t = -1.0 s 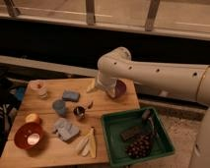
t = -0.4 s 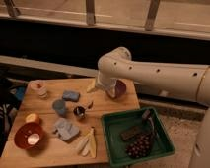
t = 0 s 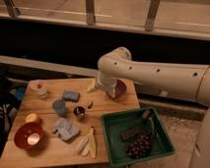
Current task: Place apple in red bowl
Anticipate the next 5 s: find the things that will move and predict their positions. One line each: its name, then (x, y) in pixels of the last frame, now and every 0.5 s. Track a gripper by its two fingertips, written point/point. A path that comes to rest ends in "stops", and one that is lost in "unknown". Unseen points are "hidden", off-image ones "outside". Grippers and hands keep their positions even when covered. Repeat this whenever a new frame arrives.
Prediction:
robot's right gripper: (91, 92)/(114, 95) (91, 92)/(114, 95) (91, 92)/(114, 95) (87, 90)/(110, 92) (65, 91)/(88, 89) (60, 92)/(83, 90) (58, 92)/(81, 90) (38, 95)/(62, 90) (20, 106)/(45, 98) (17, 109)/(42, 100) (18, 113)/(42, 105)

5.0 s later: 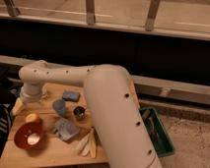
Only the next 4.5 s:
apple: (33, 119) (33, 119) (33, 119) (33, 119) (32, 119) (31, 116) (27, 115) (28, 121) (29, 128) (31, 129)
robot's right gripper: (18, 113)/(42, 105) (20, 117)/(44, 110) (20, 120)/(43, 114) (19, 124)/(42, 117) (28, 123)/(39, 120) (32, 116)/(33, 116) (29, 115)/(30, 114) (24, 128)/(34, 124) (17, 135)/(41, 126) (19, 133)/(43, 125)

